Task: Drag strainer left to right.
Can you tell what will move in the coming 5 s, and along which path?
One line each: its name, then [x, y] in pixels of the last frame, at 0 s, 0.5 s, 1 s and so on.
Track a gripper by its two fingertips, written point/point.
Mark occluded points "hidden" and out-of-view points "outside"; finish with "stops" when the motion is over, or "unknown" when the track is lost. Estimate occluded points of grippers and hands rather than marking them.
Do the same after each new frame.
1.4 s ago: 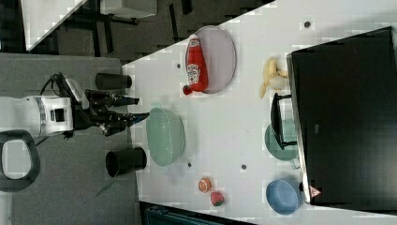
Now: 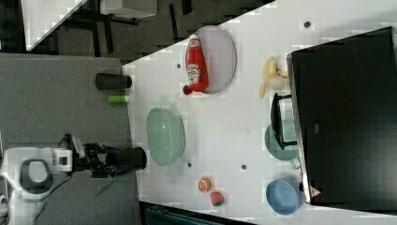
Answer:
green oval strainer: [166, 136] [166, 136] [166, 136] [168, 137] [173, 138] [184, 137] [197, 135] [214, 133] [231, 130] [239, 129] [239, 129]
black robot gripper: [119, 149]/[127, 169] [136, 137]/[138, 161] [157, 129]/[159, 154] [171, 125]/[174, 151] [179, 126]/[181, 153] [190, 124]/[193, 151] [204, 121]/[206, 150] [225, 117]/[227, 147] [245, 112]/[247, 144] [255, 115]/[256, 147] [231, 115]/[238, 140]

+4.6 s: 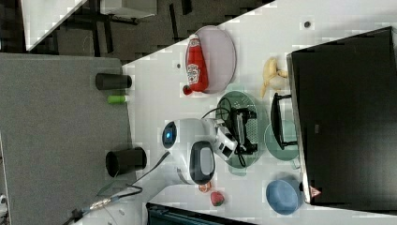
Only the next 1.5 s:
black robot gripper: [256, 115]/[257, 147] [226, 116]/[233, 142] [181, 127]/[191, 154] [156, 133]/[167, 161]

